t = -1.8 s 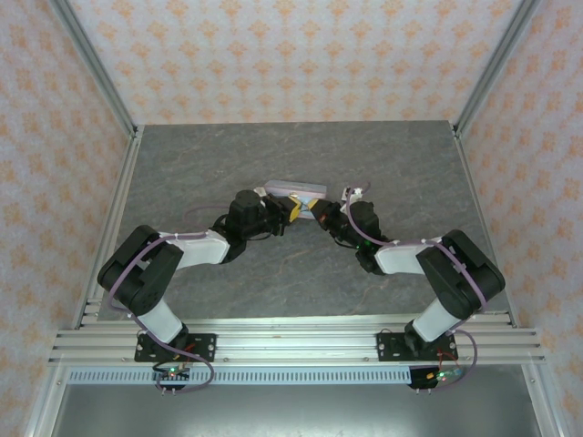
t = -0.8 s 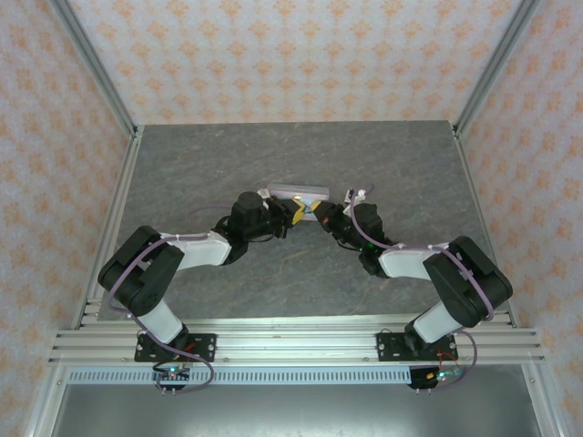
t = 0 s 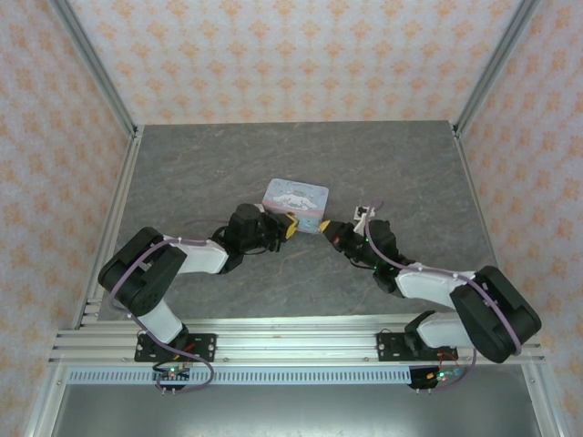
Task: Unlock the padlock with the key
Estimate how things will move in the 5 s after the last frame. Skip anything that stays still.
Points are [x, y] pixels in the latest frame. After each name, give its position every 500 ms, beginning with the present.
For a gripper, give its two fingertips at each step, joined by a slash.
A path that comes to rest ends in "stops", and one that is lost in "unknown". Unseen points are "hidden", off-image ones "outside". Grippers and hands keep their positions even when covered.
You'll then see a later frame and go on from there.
small silver key: [319, 229] [321, 238] [321, 232] [318, 227] [312, 222] [310, 221] stops
robot's right gripper: [322, 226]/[322, 226] [324, 235]/[324, 235] [323, 232]/[323, 232] [322, 221]/[322, 221] [316, 220]/[316, 220] [314, 219]/[314, 219] stops

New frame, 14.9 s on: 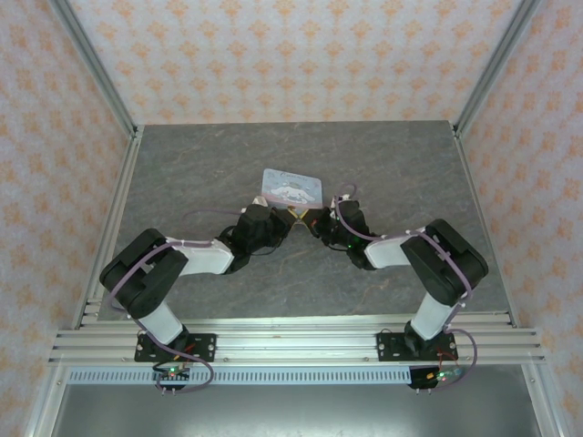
blue and pink tin box: [291, 196] [285, 191] [280, 191] [288, 193] [301, 203] [305, 205] [305, 205] [302, 200] [300, 198] [299, 196] [297, 194]
small blue padlock: [295, 214] [292, 214] [289, 215] [295, 213] [303, 225] [309, 229] [310, 229] [310, 227] [308, 224] stops
small silver key: [300, 218] [297, 219] [294, 222] [302, 220] [310, 231] [316, 233] [317, 233] [316, 232] [313, 230] [311, 229] [309, 228]
robot's left gripper: [297, 219]/[297, 218] [293, 219]/[294, 219] [289, 223]/[290, 223] [296, 220]/[297, 220] [308, 237]/[308, 236] [304, 253]/[315, 246] [282, 228]/[297, 218] [276, 207]/[293, 193] [279, 209]/[295, 195] stops
robot's right gripper: [300, 216]/[300, 216] [296, 216]/[296, 216] [293, 220]/[293, 221] [300, 215]/[303, 229] [307, 224]/[314, 237] [313, 209]/[320, 220] [316, 212]/[324, 221] [308, 215]/[318, 222] [307, 220]/[318, 224] stops

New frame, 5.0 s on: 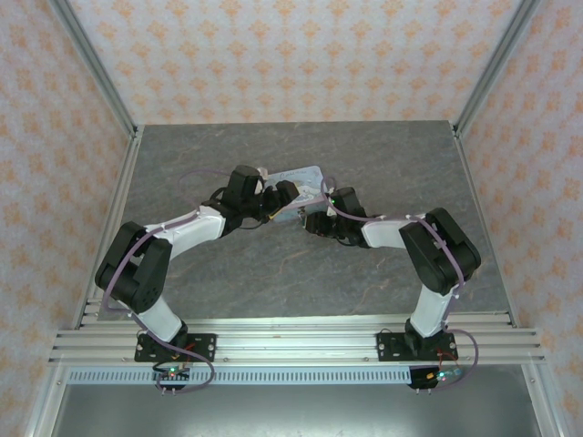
small blue padlock: [305, 221] [303, 219] [302, 218] [304, 218] [306, 219] [308, 219] [307, 217] [313, 208] [322, 213] [330, 219] [336, 223]
small silver key: [309, 228] [307, 226] [305, 225] [306, 225] [308, 226] [309, 227] [305, 225] [313, 215] [321, 220] [328, 226] [334, 230]
robot's left gripper: [281, 207]/[298, 194] [281, 207]/[297, 193] [281, 205]/[297, 191] [279, 204]/[294, 190] [266, 187]/[287, 178] [262, 203]/[287, 202] [266, 204]/[289, 202] [271, 203]/[292, 200] [271, 202]/[293, 200] [259, 200]/[290, 196] [193, 183]/[229, 177]
robot's right gripper: [308, 224]/[317, 225] [306, 223]/[315, 224] [302, 220]/[311, 222] [301, 220]/[304, 221] [303, 222]/[304, 222] [308, 224]/[308, 224] [307, 219]/[307, 219] [313, 209]/[313, 209] [332, 204]/[332, 205] [337, 211]/[353, 230] [390, 177]/[418, 195]

